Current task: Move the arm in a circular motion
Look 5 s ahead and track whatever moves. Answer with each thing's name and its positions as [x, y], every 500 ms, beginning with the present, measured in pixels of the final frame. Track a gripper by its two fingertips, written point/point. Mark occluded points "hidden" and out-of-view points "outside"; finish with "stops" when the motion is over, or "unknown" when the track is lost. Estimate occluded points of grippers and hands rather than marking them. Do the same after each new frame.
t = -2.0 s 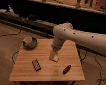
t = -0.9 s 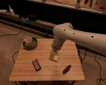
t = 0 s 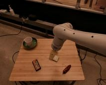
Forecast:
robot's right gripper: [56, 50]/[52, 61] [53, 44]/[50, 55] [53, 39]/[51, 50] [63, 40]/[60, 49] [66, 44]/[62, 54] [58, 52]/[53, 63] [49, 44]/[45, 54] [61, 39]/[57, 48] [75, 46]/[69, 55] [64, 56]/[57, 67] [48, 45]/[43, 57]

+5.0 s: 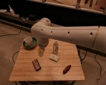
robot's right gripper: [48, 45]/[43, 57] [61, 33]/[58, 43] [80, 45]/[74, 53] [74, 54]/[67, 63] [55, 52]/[49, 63] [51, 38]/[47, 48] [71, 42]/[66, 51] [81, 55]/[73, 64] [57, 56]/[52, 69] [46, 42]/[43, 55] [70, 44]/[65, 54]

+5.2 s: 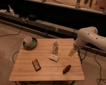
robot's right gripper: [77, 49]/[71, 58] [75, 58]/[68, 67] [56, 51]/[51, 62] [52, 34]/[50, 45] [73, 33]/[70, 44] [85, 51]/[78, 59] [71, 63]/[64, 74] [54, 62]/[48, 77] [51, 45]/[47, 56] [75, 42]/[71, 50] [89, 48]/[85, 55]

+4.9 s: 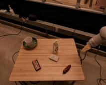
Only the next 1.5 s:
robot's right gripper: [87, 47]/[83, 54] [90, 50]/[86, 57] [90, 50]/[86, 57] [87, 51]/[84, 61]

